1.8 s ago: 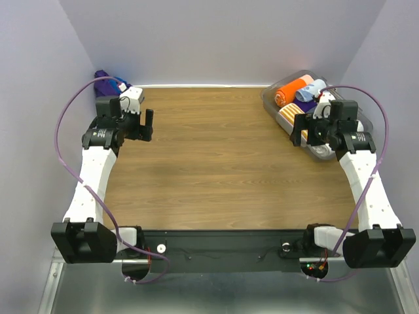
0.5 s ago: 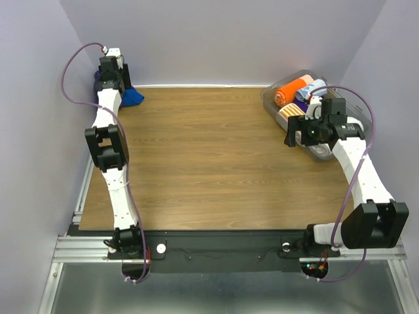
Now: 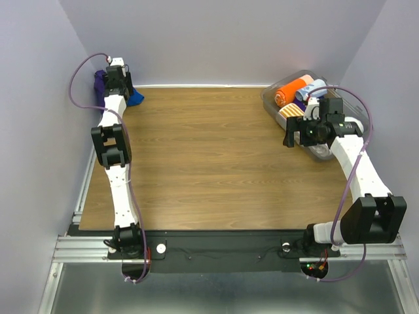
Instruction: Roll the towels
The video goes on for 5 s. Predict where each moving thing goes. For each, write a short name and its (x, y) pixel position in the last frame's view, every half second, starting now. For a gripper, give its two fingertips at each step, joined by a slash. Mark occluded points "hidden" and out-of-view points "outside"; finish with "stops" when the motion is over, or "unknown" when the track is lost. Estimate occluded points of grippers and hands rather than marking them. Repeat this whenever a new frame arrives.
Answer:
blue towel: (123, 92) (121, 87) (116, 80) (114, 93) (115, 105) (116, 102) (121, 92) (172, 124) (194, 162) stops
crumpled purple towel: (106, 87) (112, 89) (114, 97) (114, 113) (115, 120) (114, 119) (114, 118) stops
robot's left gripper: (111, 91)/(126, 90) (115, 88)/(116, 88) (90, 48)/(90, 48) (91, 96)/(107, 90) (98, 91)/(115, 89) (103, 102)/(103, 102) (115, 68)/(115, 68) (175, 135)/(175, 135) (159, 174)/(163, 185) (204, 160)/(207, 171) (219, 176)/(221, 184)
robot's right gripper: (284, 143)/(304, 141) (283, 143)/(303, 141) (281, 145)/(301, 143) (280, 145)/(300, 143) (279, 146)/(299, 144) (279, 146)/(298, 145) (280, 145)/(300, 143) (280, 142)/(299, 140) (272, 154)/(284, 153) (269, 157)/(276, 157) (269, 156)/(276, 157)

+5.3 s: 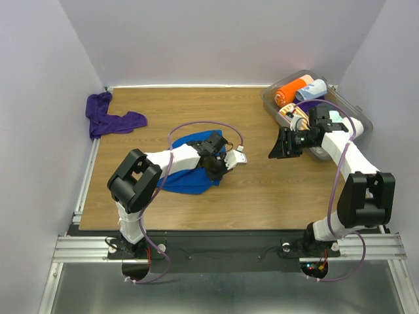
blue towel: (193, 164) (191, 170) (190, 167) (189, 167) (193, 163) (206, 148) (212, 145) (214, 144) (209, 149) (205, 152) (205, 152)
robot's left gripper: (220, 179)/(220, 179) (220, 158)/(220, 158) (216, 149)/(216, 149) (212, 145)/(212, 145) (192, 136)/(192, 136) (143, 123)/(143, 123) (113, 115)/(113, 115) (102, 131)/(102, 131) (119, 139)/(119, 139) (120, 128)/(129, 124) (113, 154)/(124, 154)
robot's right gripper: (268, 156)/(276, 157) (267, 157)/(275, 157) (237, 166)/(244, 167) (204, 170)/(209, 171) (223, 150)/(223, 150) (267, 128)/(267, 128) (298, 111)/(298, 111) (308, 126)/(308, 126) (288, 143)/(288, 143) (270, 117)/(285, 124) (279, 165)/(292, 165)

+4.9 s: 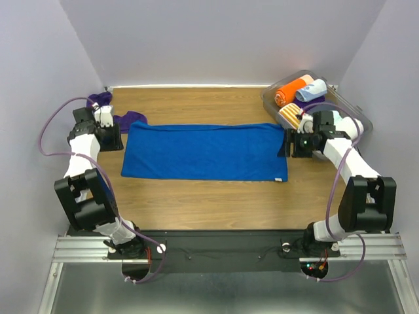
blue towel: (205, 152) (205, 152) (204, 153) (206, 168) stops
robot's left gripper: (111, 148)/(123, 147) (120, 164)/(126, 164) (121, 170)/(124, 170) (117, 184)/(124, 186) (113, 132)/(123, 136) (119, 131)/(128, 133) (123, 132)/(131, 134) (131, 139)/(138, 141) (134, 135)/(134, 135) (130, 133)/(136, 135) (135, 136)/(135, 136)
robot's right gripper: (278, 156)/(291, 156) (279, 178)/(287, 177) (283, 179)/(289, 176) (294, 196)/(301, 191) (281, 142)/(287, 138) (276, 137)/(282, 133) (275, 139)/(280, 135) (278, 139)/(278, 139) (277, 137)/(277, 137) (272, 128)/(280, 122) (250, 176)/(253, 171)

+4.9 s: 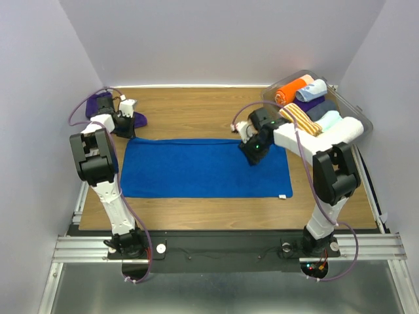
robot's left gripper: (134, 135)/(135, 136) (132, 132)/(132, 132) (123, 128)/(127, 128) (116, 139)/(121, 142) (127, 186)/(130, 189) (119, 190)/(122, 192) (115, 182)/(119, 186) (119, 185)/(122, 188) (116, 179)/(121, 183) (101, 113)/(121, 122) (100, 110)/(119, 113)
robot's right gripper: (251, 164)/(256, 159) (252, 184)/(255, 179) (252, 185)/(256, 179) (261, 183)/(265, 176) (283, 202)/(286, 197) (285, 210)/(286, 207) (270, 187)/(271, 185) (276, 202)/(277, 200) (273, 197)/(278, 187) (262, 127)/(278, 117) (269, 138)/(273, 135)

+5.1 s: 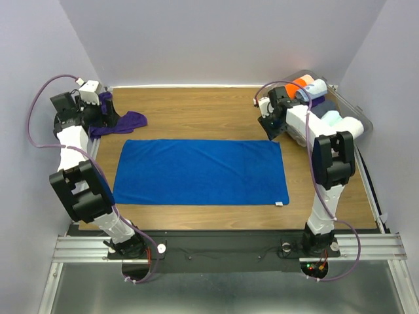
blue towel: (201, 173) (201, 173) (201, 173) (201, 173) (201, 173) (201, 173) (201, 173) (201, 173) (201, 171) (200, 164) (198, 166)
robot's left gripper: (101, 113)/(119, 116) (101, 114)/(120, 118) (102, 116)/(121, 121) (120, 133)/(128, 135) (123, 135)/(131, 138) (125, 136)/(132, 138) (125, 135)/(131, 137) (127, 138)/(131, 140) (130, 138)/(130, 138) (122, 127)/(122, 127) (118, 135)/(118, 135)
robot's right gripper: (271, 139)/(275, 136) (275, 143)/(279, 139) (278, 143)/(280, 141) (278, 142)/(278, 142) (277, 143)/(277, 143) (277, 143)/(277, 143) (277, 143)/(277, 143) (277, 143)/(277, 143) (277, 141)/(277, 141) (277, 130)/(277, 130) (278, 134)/(278, 134)

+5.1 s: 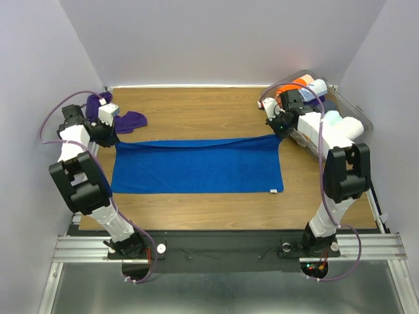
blue towel: (198, 166) (197, 172) (197, 174) (197, 175) stops
robot's left gripper: (119, 140)/(119, 140) (112, 156)/(112, 156) (117, 173)/(117, 173) (110, 173)/(110, 173) (113, 182)/(113, 182) (114, 187)/(114, 187) (115, 188)/(115, 188) (111, 178)/(111, 178) (113, 185)/(113, 185) (103, 177)/(112, 184) (149, 158)/(155, 168)
robot's right gripper: (278, 136)/(278, 136) (279, 150)/(279, 150) (280, 163)/(280, 163) (281, 162)/(281, 162) (283, 175)/(283, 175) (282, 184)/(282, 184) (282, 185)/(282, 185) (281, 178)/(281, 178) (282, 189)/(282, 189) (276, 167)/(280, 160) (272, 168)/(274, 166)

